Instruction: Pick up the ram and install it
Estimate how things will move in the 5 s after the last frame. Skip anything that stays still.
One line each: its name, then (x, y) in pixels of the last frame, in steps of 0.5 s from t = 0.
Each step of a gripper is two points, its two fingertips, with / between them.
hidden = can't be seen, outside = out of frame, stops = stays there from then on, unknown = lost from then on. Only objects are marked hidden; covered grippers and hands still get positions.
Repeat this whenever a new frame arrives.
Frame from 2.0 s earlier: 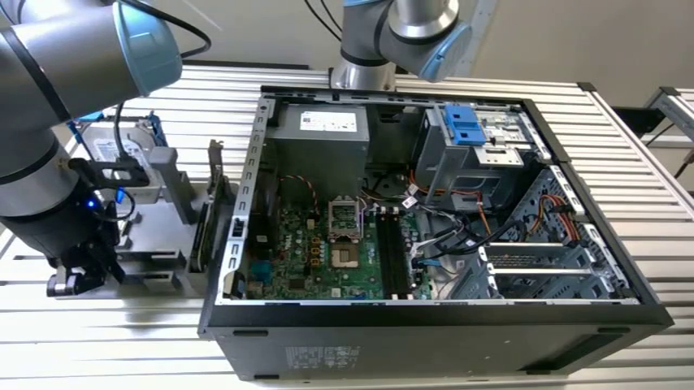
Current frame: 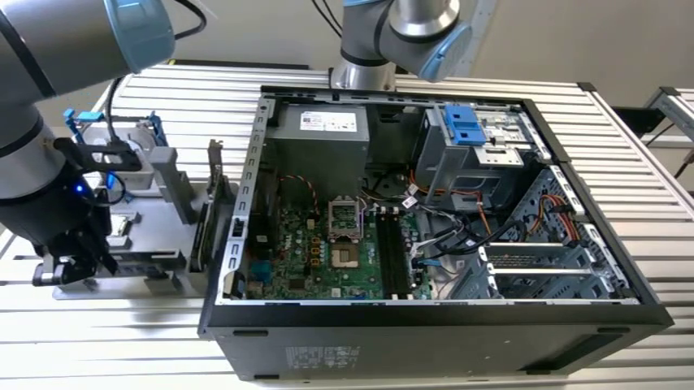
RAM stick: (106, 269) (104, 267) (102, 265) (100, 262) (98, 260) (96, 258) (94, 256) (91, 254) (89, 251) (88, 249) (86, 246)
gripper: (108, 270)/(108, 270) (105, 267)/(105, 267) (103, 265)/(103, 265) (101, 263)/(101, 263) (99, 261)/(99, 261) (97, 258)/(97, 258) (94, 255)/(94, 255) (92, 253)/(92, 253) (90, 250)/(90, 250) (88, 248)/(88, 248) (86, 245)/(86, 245)

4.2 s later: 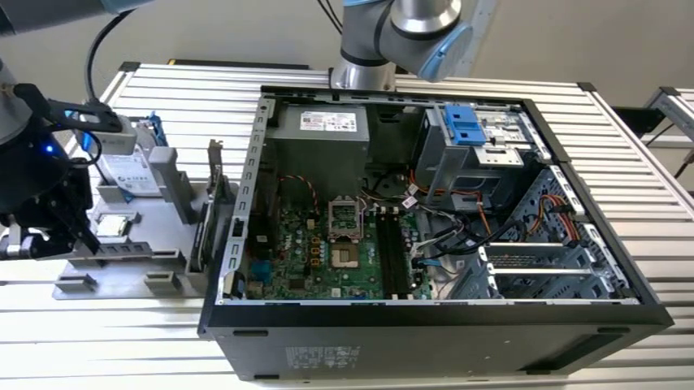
RAM stick: (89, 250) (87, 248) (86, 245) (83, 243) (81, 241) (80, 238) (78, 236) (76, 234) (74, 232) (72, 229) (70, 227)
gripper: (89, 249)/(89, 249) (87, 247)/(87, 247) (85, 244)/(85, 244) (82, 241)/(82, 241) (80, 239)/(80, 239) (79, 237)/(79, 237) (77, 236)/(77, 236) (75, 234)/(75, 234) (73, 231)/(73, 231) (71, 228)/(71, 228) (68, 225)/(68, 225)

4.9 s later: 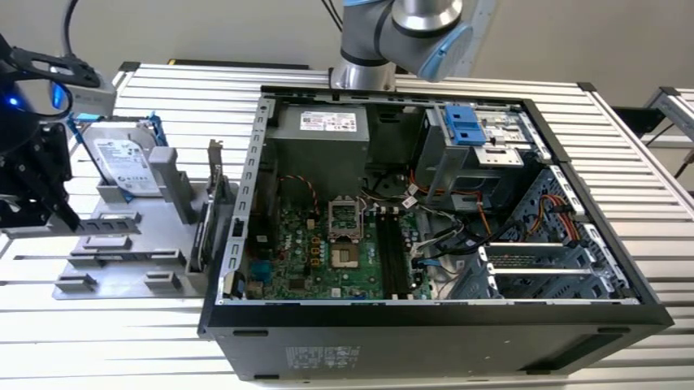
RAM stick: (71, 227) (68, 225) (65, 222) (62, 219) (60, 217) (56, 213) (53, 210) (50, 206) (48, 202) (45, 198) (41, 195)
gripper: (69, 226)/(69, 226) (67, 223)/(67, 223) (64, 221)/(64, 221) (62, 218)/(62, 218) (59, 214)/(59, 214) (56, 211)/(56, 211) (53, 207)/(53, 207) (49, 204)/(49, 204) (46, 200)/(46, 200) (43, 197)/(43, 197) (40, 193)/(40, 193)

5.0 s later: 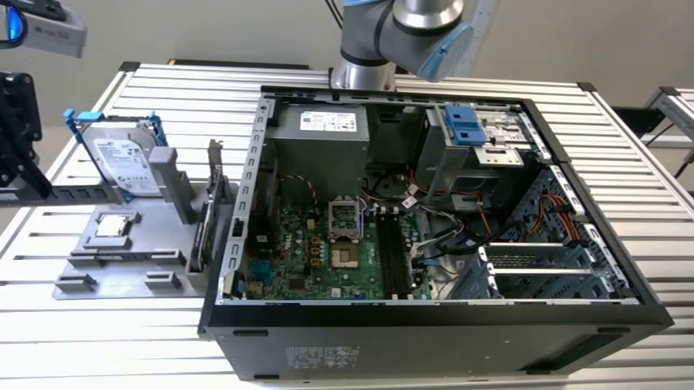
RAM stick: (41, 195) (38, 192) (35, 188) (31, 186) (29, 184) (27, 182) (27, 182) (30, 182) (36, 182) (42, 182) (49, 182)
gripper: (40, 193)/(40, 193) (37, 190)/(37, 190) (35, 187)/(35, 187) (32, 184)/(32, 184) (30, 181)/(30, 181) (29, 180)/(29, 180) (29, 180)/(29, 180) (33, 180)/(33, 180) (40, 180)/(40, 180) (47, 181)/(47, 181) (53, 181)/(53, 181)

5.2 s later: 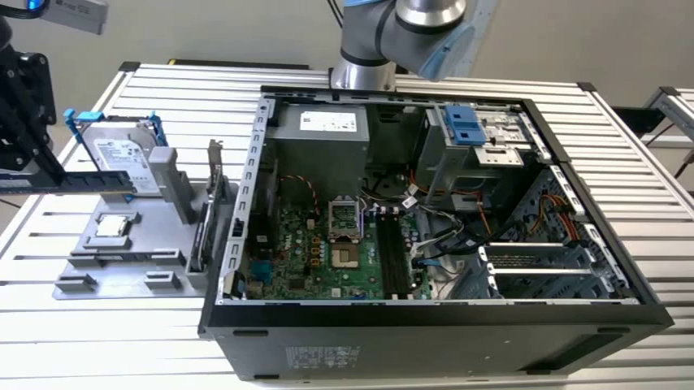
RAM stick: (52, 182) (60, 182) (66, 182) (72, 182) (78, 182) (82, 182) (87, 182) (92, 182) (96, 182) (100, 183) (105, 183)
gripper: (55, 181)/(55, 181) (62, 180)/(62, 180) (68, 180)/(68, 180) (74, 180)/(74, 180) (81, 180)/(81, 180) (88, 180)/(88, 180) (92, 180)/(92, 180) (95, 180)/(95, 180) (100, 180)/(100, 180) (104, 180)/(104, 180) (108, 180)/(108, 180)

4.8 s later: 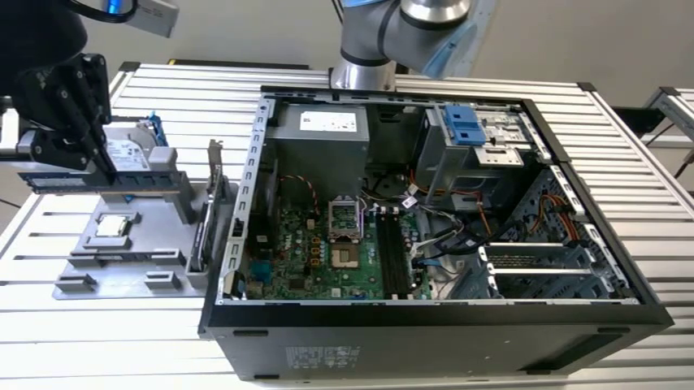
RAM stick: (103, 183) (108, 183) (112, 183) (116, 183) (121, 183) (126, 183) (133, 183) (139, 183) (145, 183) (151, 183) (156, 183)
gripper: (106, 180)/(106, 180) (111, 180)/(111, 180) (115, 180)/(115, 180) (120, 180)/(120, 180) (125, 180)/(125, 180) (130, 180)/(130, 180) (135, 180)/(135, 180) (141, 180)/(141, 180) (147, 180)/(147, 180) (153, 180)/(153, 180) (159, 180)/(159, 180)

